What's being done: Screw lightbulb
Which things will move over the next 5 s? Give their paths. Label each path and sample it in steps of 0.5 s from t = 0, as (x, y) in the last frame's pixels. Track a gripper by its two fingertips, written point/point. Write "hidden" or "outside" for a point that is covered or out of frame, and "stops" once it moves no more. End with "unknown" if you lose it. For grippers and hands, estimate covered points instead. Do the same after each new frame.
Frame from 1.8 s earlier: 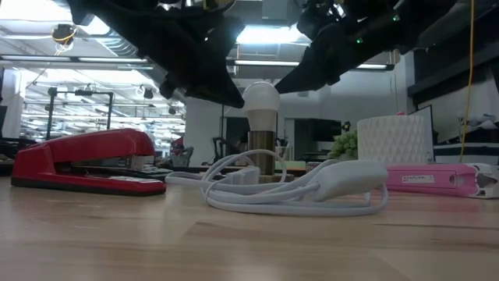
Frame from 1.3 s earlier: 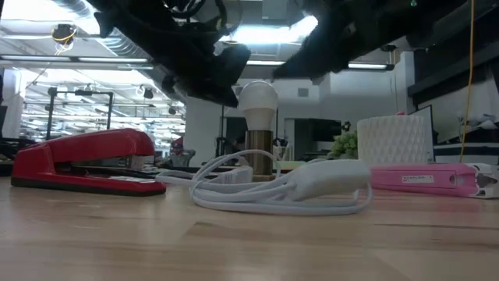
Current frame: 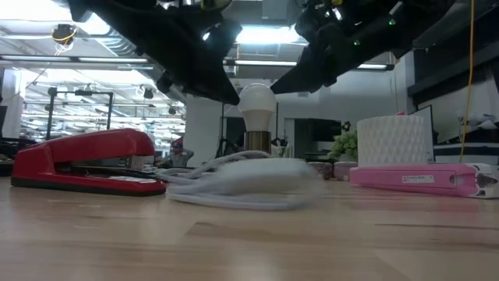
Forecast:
white light bulb: (257, 110) (266, 112) stops
brass lamp socket with wooden base: (258, 163) (266, 163) stops
coiled white cord with switch: (243, 183) (224, 177) (224, 177) (224, 177) (224, 177) (222, 177) stops
robot's left gripper: (240, 100)/(240, 100) (239, 103)/(239, 103) (238, 62)/(238, 62) (253, 55)/(253, 55) (253, 95)/(253, 95) (249, 90)/(249, 90) (246, 66)/(246, 66) (254, 87)/(254, 87) (256, 96)/(256, 96) (255, 90)/(255, 90) (252, 75)/(252, 75)
robot's right gripper: (271, 87)/(271, 88) (272, 75)/(272, 75) (282, 19)/(282, 19) (277, 69)/(277, 70) (278, 90)/(278, 90) (281, 83)/(281, 83) (289, 36)/(289, 36) (288, 72)/(288, 72) (284, 99)/(284, 99) (284, 103)/(284, 103) (283, 64)/(283, 64)

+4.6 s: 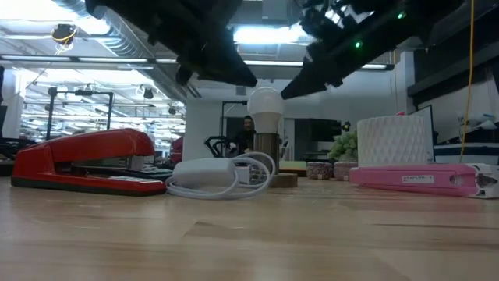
white light bulb: (266, 113) (266, 113) (264, 114) (260, 114) (260, 114) (260, 115) (257, 117) (255, 118) (259, 117) (267, 116) (266, 113)
brass lamp socket with wooden base: (266, 163) (266, 163) (265, 163) (260, 163) (260, 163) (260, 163) (257, 163) (255, 163) (258, 163) (266, 163) (265, 163)
robot's left gripper: (255, 84)/(255, 84) (249, 85)/(249, 85) (250, 99)/(250, 99) (256, 82)/(256, 82) (246, 76)/(246, 76) (247, 95)/(247, 95) (245, 94)/(245, 94) (232, 91)/(232, 91) (247, 107)/(247, 107) (249, 104)/(249, 104) (246, 98)/(246, 98)
robot's right gripper: (282, 98)/(282, 98) (284, 70)/(284, 70) (281, 104)/(281, 104) (279, 101)/(279, 101) (277, 67)/(277, 67) (273, 105)/(273, 105) (273, 110)/(273, 110) (272, 95)/(272, 95) (272, 103)/(272, 103) (274, 104)/(275, 104) (276, 88)/(276, 88)

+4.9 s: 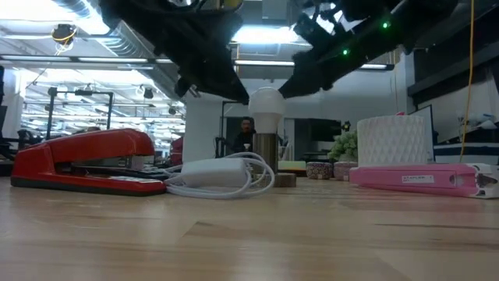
robot's left gripper: (248, 98)/(248, 98) (244, 97)/(244, 97) (249, 101)/(249, 101) (251, 92)/(251, 92) (247, 88)/(247, 88) (246, 100)/(246, 100) (250, 100)/(250, 100) (251, 103)/(251, 103) (255, 94)/(255, 94) (261, 67)/(261, 67) (253, 101)/(253, 101)
robot's right gripper: (275, 97)/(275, 97) (276, 60)/(276, 60) (280, 97)/(281, 97) (283, 102)/(284, 102) (282, 71)/(283, 71) (285, 80)/(285, 80) (285, 83)/(285, 83) (281, 107)/(281, 107) (284, 110)/(284, 110) (283, 72)/(283, 72) (274, 99)/(274, 99)

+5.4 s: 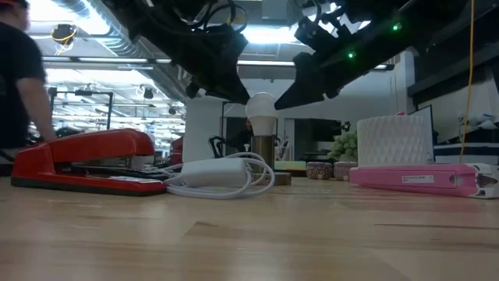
robot's left gripper: (252, 102)/(252, 102) (254, 99)/(254, 99) (265, 76)/(265, 76) (265, 70)/(265, 70) (250, 98)/(250, 98) (244, 107)/(244, 107) (242, 111)/(242, 111) (244, 109)/(244, 109) (245, 103)/(245, 103) (246, 97)/(246, 97) (252, 115)/(252, 115)
robot's right gripper: (276, 105)/(276, 105) (281, 103)/(281, 103) (281, 92)/(282, 92) (286, 60)/(287, 60) (283, 84)/(283, 84) (277, 114)/(277, 114) (271, 112)/(271, 112) (275, 113)/(276, 113) (283, 110)/(283, 110) (279, 96)/(279, 96) (276, 107)/(277, 107)

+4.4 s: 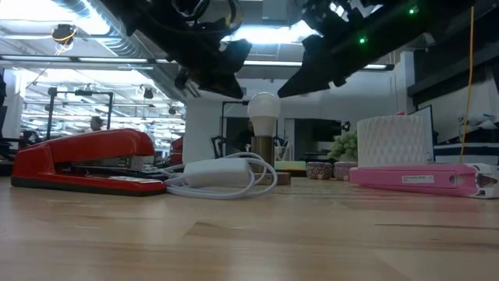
robot's left gripper: (242, 96)/(242, 96) (252, 115)/(252, 115) (261, 107)/(261, 107) (252, 89)/(252, 89) (247, 105)/(247, 105) (251, 113)/(251, 113) (250, 115)/(250, 115) (255, 111)/(255, 111) (254, 111)/(254, 111) (232, 132)/(235, 131) (254, 144)/(262, 142)
robot's right gripper: (281, 93)/(281, 93) (275, 105)/(275, 105) (282, 111)/(283, 111) (283, 98)/(283, 98) (273, 104)/(273, 104) (273, 111)/(273, 111) stops

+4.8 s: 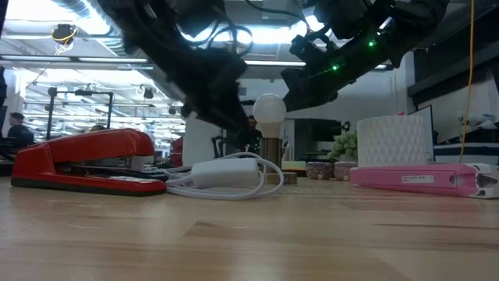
white light bulb: (270, 117) (268, 119) (267, 122) (265, 124) (292, 151) (339, 166) (352, 170) stops
robot's left gripper: (238, 131)/(246, 128) (257, 157)/(267, 157) (258, 155)/(267, 154) (258, 157)/(268, 156) (261, 156)/(271, 154) (259, 159)/(268, 157) (260, 65)/(268, 58) outside outside (148, 35)/(147, 28) (136, 89)/(133, 82)
robot's right gripper: (277, 109)/(277, 109) (276, 112)/(276, 112) (270, 113)/(270, 113) (266, 111)/(266, 111) (267, 102)/(267, 102) (268, 104)/(268, 104) (280, 38)/(280, 38) outside outside (377, 8)/(377, 8) (381, 63)/(381, 64)

